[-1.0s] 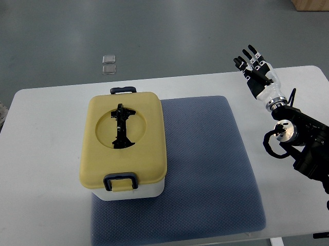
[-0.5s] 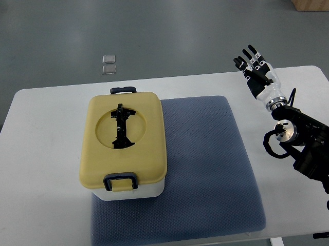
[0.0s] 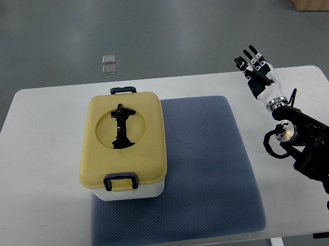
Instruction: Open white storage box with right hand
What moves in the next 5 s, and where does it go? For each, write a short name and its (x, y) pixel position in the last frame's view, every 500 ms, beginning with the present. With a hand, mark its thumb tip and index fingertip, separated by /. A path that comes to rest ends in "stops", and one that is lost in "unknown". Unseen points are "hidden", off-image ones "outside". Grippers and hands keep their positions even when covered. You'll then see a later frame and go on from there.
yellow box lid with black handle: (124, 138) (124, 138) (124, 138) (124, 138) (124, 138) (124, 138) (124, 138) (124, 138) (124, 138) (122, 134) (119, 117)
white and black five-fingered robot hand: (236, 60)/(250, 47) (235, 59)/(250, 46) (228, 44)/(243, 19) (182, 66)/(161, 23) (155, 98)/(104, 73) (144, 126)/(92, 122) (139, 128)/(102, 129) (134, 128)/(113, 133) (131, 128)/(116, 135) (123, 123)/(109, 131) (121, 105)/(104, 112)

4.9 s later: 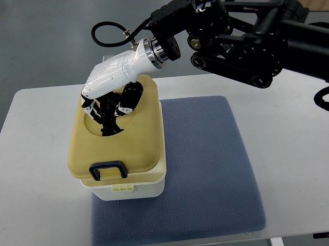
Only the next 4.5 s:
yellow box lid with black handle: (116, 125) (145, 87) (204, 69) (225, 82) (216, 100) (206, 118) (204, 124) stops
white and black five-fingered robot hand: (117, 114)/(100, 122) (149, 73)/(132, 76) (213, 55)/(197, 53) (234, 70)/(221, 66) (224, 89)/(210, 85) (214, 108)/(200, 104) (211, 115)/(188, 92) (204, 75)/(195, 36) (232, 30)/(245, 5) (226, 44)/(238, 24)

